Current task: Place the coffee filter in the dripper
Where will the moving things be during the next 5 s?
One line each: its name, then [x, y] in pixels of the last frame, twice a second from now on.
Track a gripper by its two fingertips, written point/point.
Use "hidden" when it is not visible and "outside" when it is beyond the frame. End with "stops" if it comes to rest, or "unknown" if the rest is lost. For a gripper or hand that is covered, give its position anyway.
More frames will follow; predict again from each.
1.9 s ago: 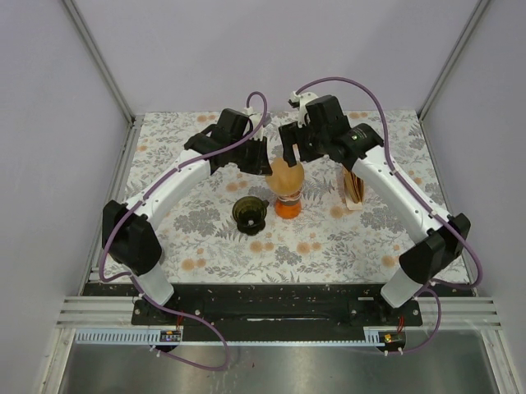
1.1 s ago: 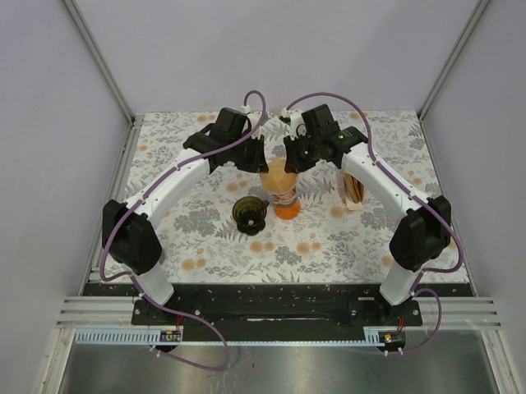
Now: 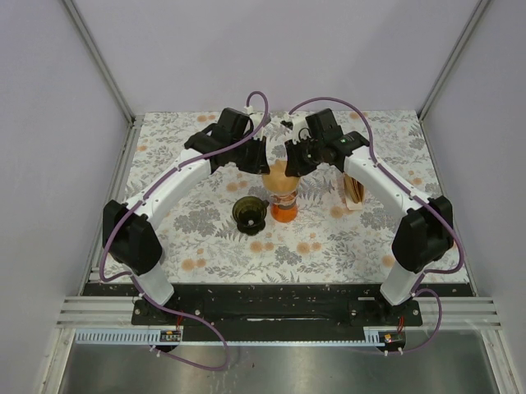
grey glass carafe: [145, 250] [145, 250] [145, 250] [145, 250] [145, 250] [145, 250] [145, 250] [145, 250] [145, 250] [147, 248] [169, 235]
robot's left gripper: [268, 171]/[269, 172] [270, 173]/[271, 173] [269, 172]/[271, 172] [266, 169]/[275, 172] [264, 166]/[277, 170] [262, 164]/[278, 170] [243, 150]/[263, 157] [182, 168]/[206, 177] [108, 217]/[137, 220] [112, 233]/[133, 236] [141, 231]/[141, 231]
robot's right gripper: [287, 174]/[289, 173] [286, 178]/[294, 174] [287, 176]/[288, 175] [287, 176]/[291, 174] [287, 181]/[300, 174] [288, 178]/[303, 169] [290, 167]/[308, 156] [299, 168]/[323, 155] [307, 178]/[332, 164] [311, 179]/[337, 165] [313, 181]/[338, 168]

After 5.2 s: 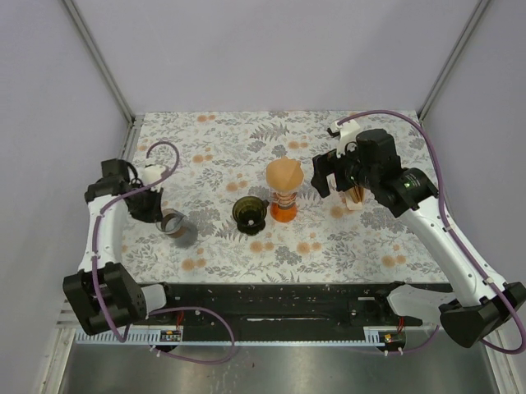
dark green dripper: [250, 214] [250, 214] [250, 214] [250, 214] [250, 214] [250, 214] [251, 213] [249, 212] [242, 200] [236, 177] [224, 162]
grey glass carafe: [178, 229] [200, 213] [212, 201] [215, 198] [215, 199] [215, 200] [214, 201] [214, 201] [211, 199] stops
robot's left gripper: [162, 218]/[162, 218] [194, 191]/[194, 191] [196, 176]/[212, 185] [222, 180]/[236, 193] [237, 189]/[248, 200] [240, 191]/[248, 200] [242, 199]/[245, 202] [241, 199]/[242, 201] [233, 192]/[234, 192] [232, 172]/[233, 173] [209, 149]/[211, 149]
robot's right gripper: [312, 182]/[338, 168] [314, 186]/[340, 173] [314, 186]/[340, 172] [315, 187]/[341, 173] [317, 190]/[343, 176] stops

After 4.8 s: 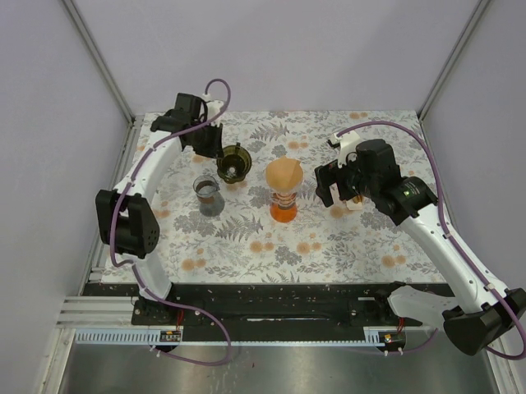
dark green dripper: [234, 163] [213, 160] [204, 175] [201, 176] [201, 176] [195, 174] [203, 175] [206, 176] [205, 176] [208, 176] [213, 181]
grey glass carafe: [209, 196] [209, 196] [209, 196] [209, 196] [209, 196] [209, 196] [209, 196] [211, 197] [211, 197] [212, 197] [218, 202]
robot's left gripper: [222, 156]/[223, 156] [195, 144]/[196, 144] [190, 171]/[191, 171] [186, 173]/[187, 172] [180, 174]/[192, 171] [164, 171]/[179, 168] [167, 162]/[181, 162] [171, 163]/[184, 164] [165, 165]/[176, 163] [192, 185]/[200, 183] [201, 197]/[208, 195]

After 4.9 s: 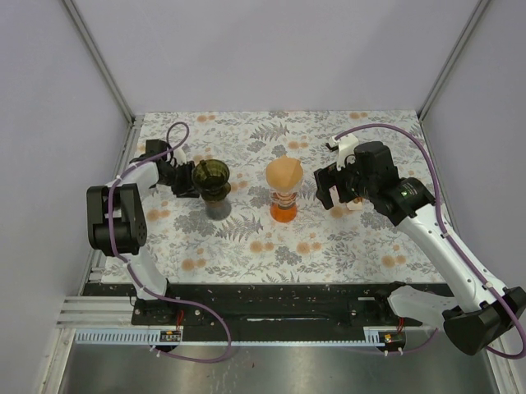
dark green dripper: [211, 180] [228, 189] stops
grey glass carafe: [216, 200] [232, 211] stops
robot's left gripper: [200, 195]/[207, 193] [214, 207]/[221, 205] [191, 192]/[203, 190] [184, 159]/[200, 162] [199, 169]/[210, 186] [213, 165]/[216, 187] [209, 166]/[211, 185] [218, 149]/[225, 167] [227, 154]/[234, 172] [224, 169]/[229, 181] [218, 167]/[223, 180]
robot's right gripper: [318, 194]/[343, 179] [318, 194]/[343, 179] [318, 193]/[343, 179] [290, 167]/[311, 155] [286, 184]/[307, 166] [289, 191]/[309, 173] [290, 194]/[310, 176] [290, 195]/[310, 178] stops

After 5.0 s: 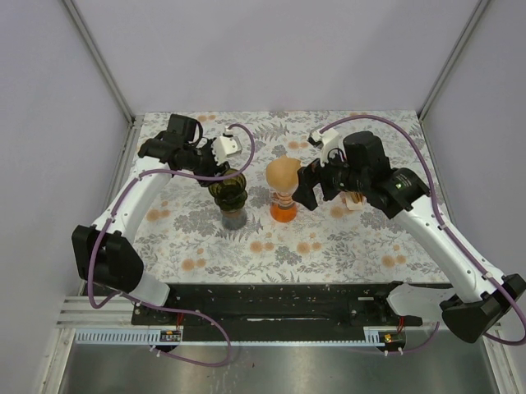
dark green dripper: [228, 189] [224, 188] [220, 188] [216, 190] stops
grey glass carafe: [233, 211] [230, 210] [226, 210] [222, 211] stops
robot's left gripper: [218, 168]/[222, 180] [214, 169]/[218, 180] [211, 172]/[213, 179] [210, 173]/[212, 176] [207, 172]/[208, 174] [203, 170]/[209, 179] [199, 158]/[209, 171] [184, 139]/[206, 158] [184, 143]/[206, 159] stops
robot's right gripper: [293, 197]/[314, 179] [294, 196]/[314, 178] [294, 198]/[315, 180] [294, 198]/[315, 180] [294, 198]/[315, 180] [299, 192]/[323, 175] [348, 161]/[366, 160] [353, 166]/[362, 165] [352, 167]/[358, 166] [355, 170]/[358, 170] [357, 169]/[357, 169]

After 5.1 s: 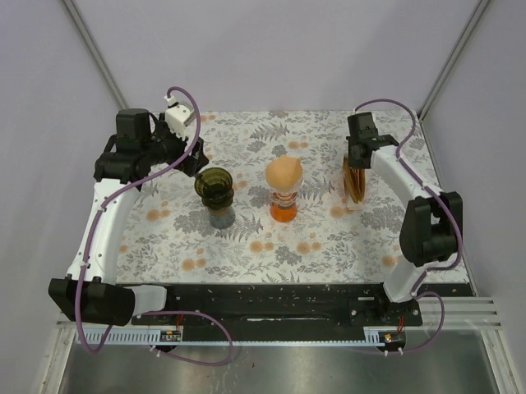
flat brown paper filter: [358, 178] [362, 164] [340, 109] [306, 108] [301, 112] [296, 115] [293, 120] [272, 127] [244, 130] [240, 130] [230, 136]
robot's left gripper: [187, 144]/[208, 159] [190, 146]/[210, 162] [207, 122]/[229, 146] [252, 115]/[275, 148] [271, 112]/[290, 142] [286, 118]/[298, 140] [289, 128]/[289, 128] [242, 117]/[242, 117] [234, 132]/[234, 132] [232, 131]/[232, 131] [228, 128]/[228, 128]
robot's right gripper: [359, 165]/[359, 165] [363, 152]/[363, 152] [347, 103]/[347, 103] [315, 102]/[315, 102] [307, 111]/[307, 111] [307, 114]/[307, 114] [304, 116]/[304, 117] [274, 122]/[281, 128] [244, 132]/[262, 135] [235, 131]/[253, 133] [225, 145]/[248, 143]

